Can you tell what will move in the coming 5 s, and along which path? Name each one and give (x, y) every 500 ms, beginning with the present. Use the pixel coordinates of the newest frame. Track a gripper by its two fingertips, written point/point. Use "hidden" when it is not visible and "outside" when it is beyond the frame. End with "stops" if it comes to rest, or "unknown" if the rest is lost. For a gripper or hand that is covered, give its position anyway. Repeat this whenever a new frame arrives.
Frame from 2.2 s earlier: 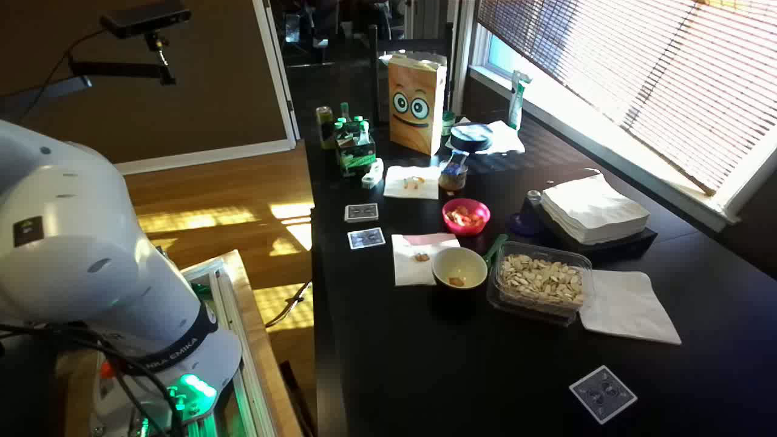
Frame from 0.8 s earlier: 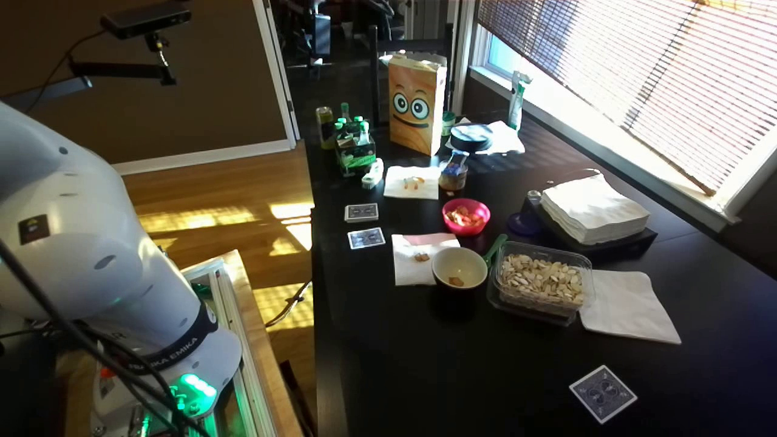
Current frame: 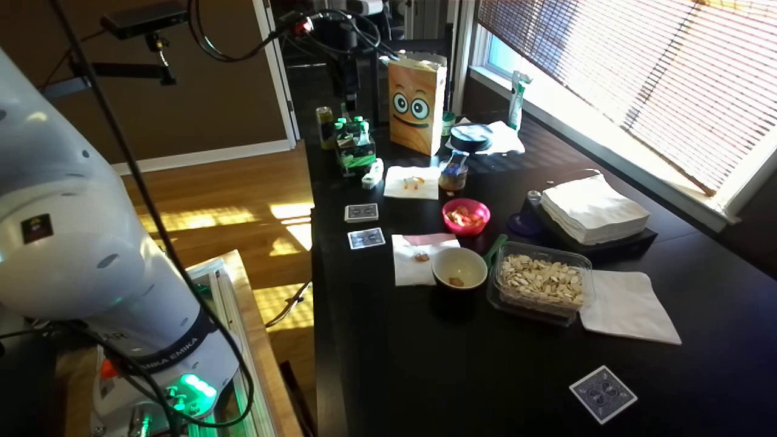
gripper: (352, 109)/(342, 98) (361, 107)/(349, 96) (358, 125)/(352, 112) (358, 159)/(354, 145) (363, 189)/(361, 173) (364, 206)/(364, 189) (361, 213)/(364, 195) (363, 217)/(366, 200) stops

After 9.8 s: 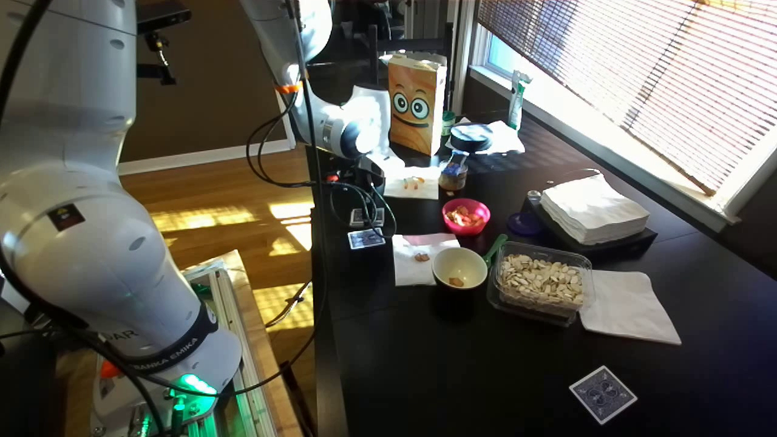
gripper: (369, 225)/(371, 212) (368, 227)/(370, 213) (369, 226)/(371, 212) (369, 230)/(370, 216) (370, 236)/(370, 222) (370, 239)/(369, 225) (368, 243)/(368, 229) (369, 244)/(368, 226) (369, 231)/(368, 211) (358, 217)/(355, 198) (363, 221)/(362, 202)

